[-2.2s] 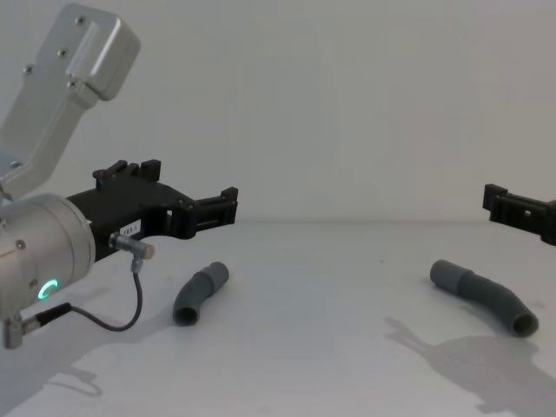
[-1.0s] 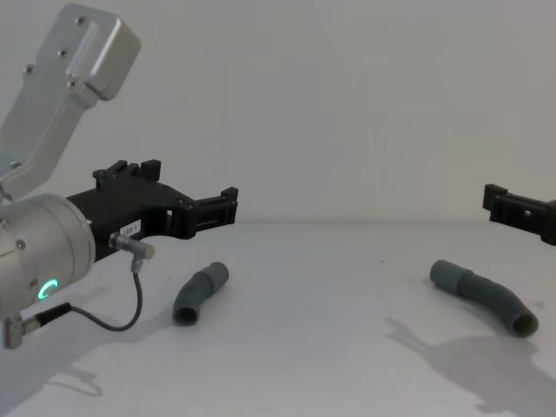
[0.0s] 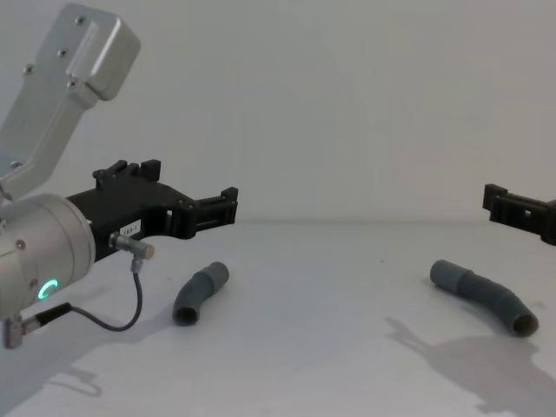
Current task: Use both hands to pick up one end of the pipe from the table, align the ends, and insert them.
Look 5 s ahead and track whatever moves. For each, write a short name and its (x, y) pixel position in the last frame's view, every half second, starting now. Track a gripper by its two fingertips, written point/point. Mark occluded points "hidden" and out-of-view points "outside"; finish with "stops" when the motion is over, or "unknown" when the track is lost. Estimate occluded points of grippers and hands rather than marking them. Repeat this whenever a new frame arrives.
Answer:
left gripper: (230, 205)/(152, 175) (233, 208)/(155, 179) (238, 212)/(159, 187) (241, 231)/(159, 214) (238, 253)/(156, 241) (230, 263)/(150, 249) (225, 268)/(148, 254) (227, 270)/(151, 257) (229, 269)/(155, 257) (233, 270)/(160, 259) (237, 272)/(166, 263)

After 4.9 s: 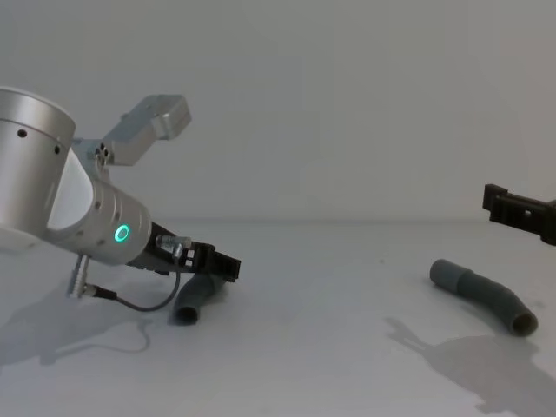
left gripper: (235, 271)/(164, 262) (243, 277)/(172, 268) (237, 280)/(184, 272) (227, 281)/(198, 274) stops
right gripper: (490, 200)/(554, 181) (490, 200)/(554, 181) (490, 200)/(554, 181) (490, 200)/(554, 181) (484, 200)/(554, 181) (465, 203)/(543, 182) (449, 226)/(520, 200) (450, 245)/(516, 225) (449, 261)/(513, 246) (450, 277)/(513, 262) (450, 287)/(511, 270)

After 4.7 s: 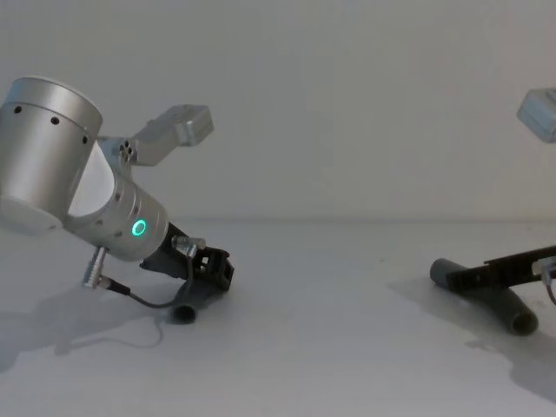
gray hose with white connector: (199, 288) (199, 288) (199, 288) (199, 288) (199, 288) (199, 288) (199, 288) (209, 273) (224, 240) (243, 217) (261, 210)
left gripper: (225, 281)/(200, 275) (225, 281)/(200, 275) (225, 281)/(200, 275) (225, 281)/(200, 275) (225, 281)/(200, 275) (225, 281)/(200, 275) (225, 281)/(200, 275) (236, 267)/(211, 260) (252, 238)/(228, 230) (273, 216)/(251, 208) (295, 211)/(274, 201)
right gripper: (452, 282)/(513, 267) (449, 289)/(510, 272) (450, 293)/(508, 275) (456, 294)/(501, 278) (467, 292)/(490, 282) stops

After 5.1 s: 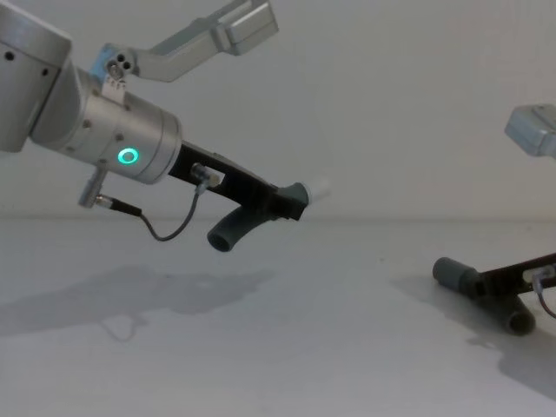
gray hose with white connector: (264, 209) (253, 219) (245, 216) (249, 216) (255, 216) (259, 214) stops
gray hose with open socket: (486, 293) (486, 293) (486, 293) (486, 293) (486, 293) (486, 293) (480, 280) (480, 262) (483, 253) (485, 244) (485, 234)
left gripper: (300, 211)/(279, 200) (289, 224)/(271, 204) (281, 225)/(266, 202) (285, 226)/(273, 201) (291, 226)/(280, 201) (295, 223)/(284, 199) stops
right gripper: (469, 291)/(488, 282) (469, 291)/(488, 282) (469, 291)/(488, 282) (469, 291)/(488, 282) (469, 291)/(488, 282) (469, 291)/(488, 282) (464, 281)/(480, 269) (464, 266)/(480, 250) (469, 259)/(480, 239) (473, 252)/(479, 227) (475, 244)/(477, 215)

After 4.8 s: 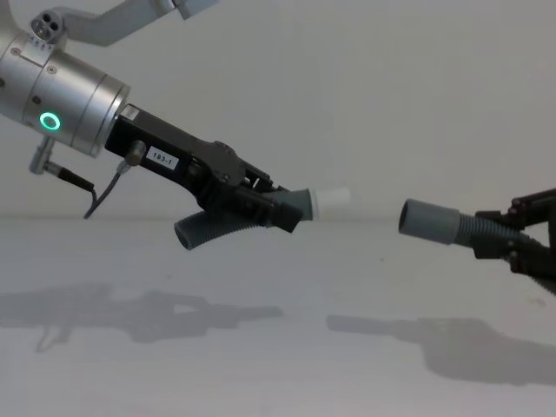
gray hose with white connector: (260, 213) (261, 209) (262, 206) (265, 203) (266, 203) (268, 204) (267, 205) (267, 205) (269, 205) stops
gray hose with open socket: (486, 239) (482, 226) (478, 214) (470, 209) (463, 211) (459, 213) stops
left gripper: (296, 222)/(286, 198) (298, 219)/(287, 195) (299, 216)/(288, 191) (301, 214)/(291, 189) (301, 214)/(292, 189) (303, 215)/(293, 190) (302, 216)/(293, 191) (302, 216)/(293, 191) (304, 216)/(295, 192) stops
right gripper: (476, 248)/(479, 220) (473, 237)/(474, 207) (469, 225)/(470, 194) (461, 221)/(462, 190) (454, 223)/(454, 192) (450, 225)/(451, 195) stops

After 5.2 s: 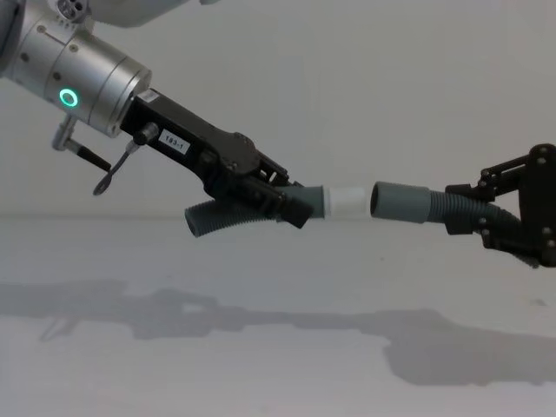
gray hose with white connector: (273, 206) (275, 205) (281, 203) (284, 203) (287, 203) (288, 204) (290, 205) (292, 206) (291, 209) (287, 210) (282, 211)
gray hose with open socket: (456, 211) (456, 211) (457, 211) (459, 212) (461, 213) (462, 215) (465, 224) (467, 229) (466, 230) (463, 227) (461, 225)
left gripper: (307, 219)/(299, 194) (308, 217)/(301, 193) (313, 216)/(306, 192) (316, 216)/(310, 191) (319, 217)/(313, 191) (320, 218)/(314, 193) (322, 219)/(316, 194) (324, 220)/(318, 194) (323, 223)/(317, 197) (318, 225)/(312, 198) (314, 226)/(308, 199)
right gripper: (447, 224)/(448, 193) (447, 224)/(448, 193) (447, 224)/(448, 193) (448, 224)/(449, 193) (448, 224)/(449, 194) (449, 227)/(450, 196) (453, 238)/(452, 206) (456, 245)/(453, 213) (455, 244)/(453, 213) (453, 240)/(451, 210) (451, 237)/(450, 208)

